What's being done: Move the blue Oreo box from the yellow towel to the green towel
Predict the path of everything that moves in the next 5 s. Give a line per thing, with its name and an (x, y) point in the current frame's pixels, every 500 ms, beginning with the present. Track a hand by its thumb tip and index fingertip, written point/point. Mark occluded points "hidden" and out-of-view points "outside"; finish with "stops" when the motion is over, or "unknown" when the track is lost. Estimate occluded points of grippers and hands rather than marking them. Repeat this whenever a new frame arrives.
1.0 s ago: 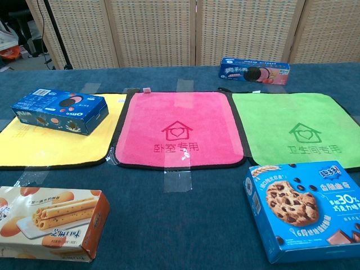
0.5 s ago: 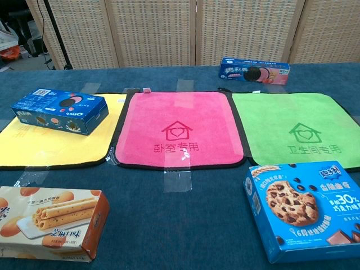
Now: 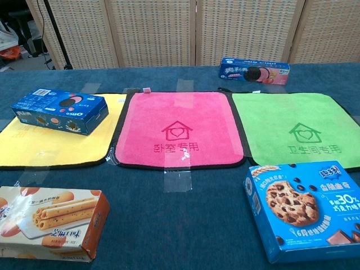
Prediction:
blue Oreo box: (60, 111) (60, 111) (60, 111) (89, 117) (132, 129) (159, 136) (164, 138) (164, 138) (164, 138) (164, 138) (171, 138)
left robot hand: outside outside (18, 82)/(35, 84) (46, 81)/(63, 83) (89, 89)/(108, 85) (121, 86)/(137, 77) (99, 74)/(100, 34) outside outside outside outside
right robot hand: outside outside outside outside outside outside outside (305, 52)/(254, 78) (195, 103)/(171, 132) (112, 135)/(106, 155) (126, 126)/(123, 139)

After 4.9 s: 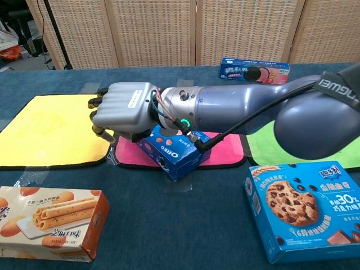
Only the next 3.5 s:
blue Oreo box: (164, 138) (198, 137) (229, 136) (248, 135) (251, 134) (251, 134) (253, 133) (280, 110)
right robot hand: (117, 128)/(114, 142) (161, 117)/(158, 128) (205, 110)/(201, 119) (244, 99)/(237, 105) (240, 97)/(219, 104) (220, 145)/(182, 157) (245, 147)/(225, 159) (271, 116)/(256, 124)

